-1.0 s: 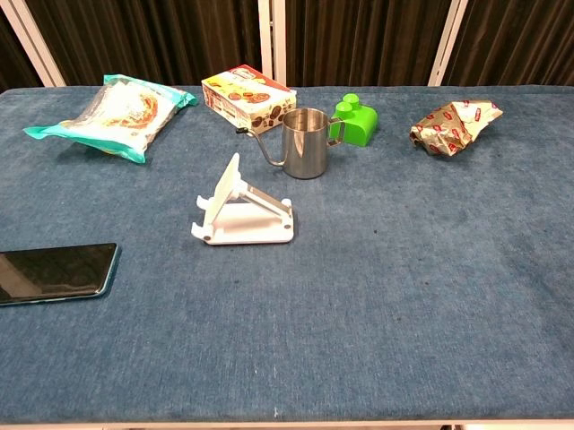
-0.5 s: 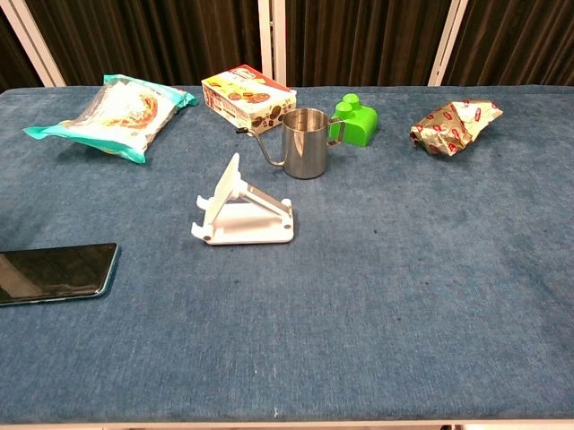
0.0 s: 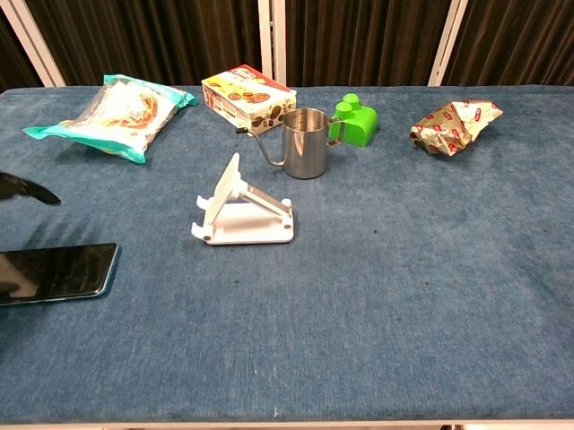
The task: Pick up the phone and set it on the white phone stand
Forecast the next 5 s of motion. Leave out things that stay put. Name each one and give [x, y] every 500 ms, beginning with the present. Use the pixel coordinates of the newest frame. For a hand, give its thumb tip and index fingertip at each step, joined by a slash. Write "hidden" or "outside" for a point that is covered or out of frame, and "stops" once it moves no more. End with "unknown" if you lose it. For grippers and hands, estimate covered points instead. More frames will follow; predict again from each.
black phone with blue edges: [47, 274] [47, 274] [48, 273] [47, 263] [49, 240] [71, 182] [134, 150] [205, 152] [225, 156] [227, 163] [230, 167]
black and white robot hand: [18, 287]/[60, 202] [42, 302]/[76, 231] [59, 301]/[87, 241] [60, 292]/[88, 235] [63, 268]/[93, 211] [84, 201]/[106, 145] [146, 161]/[160, 107] [219, 159]/[229, 112] [240, 161]/[248, 116] [243, 172]/[252, 126] [248, 176]/[237, 102]

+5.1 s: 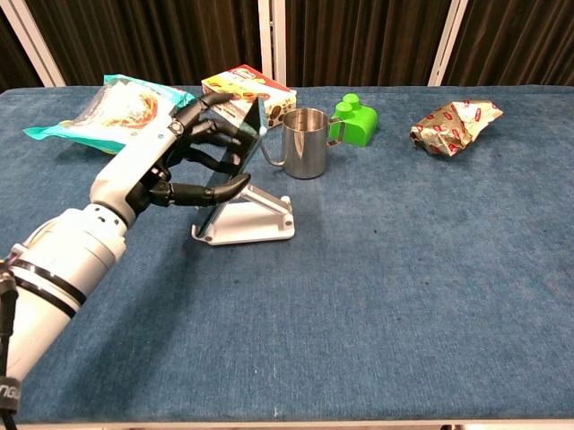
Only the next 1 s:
black and white robot hand: [249, 176]/[233, 96] [248, 188]/[238, 100] [202, 200]/[207, 92]

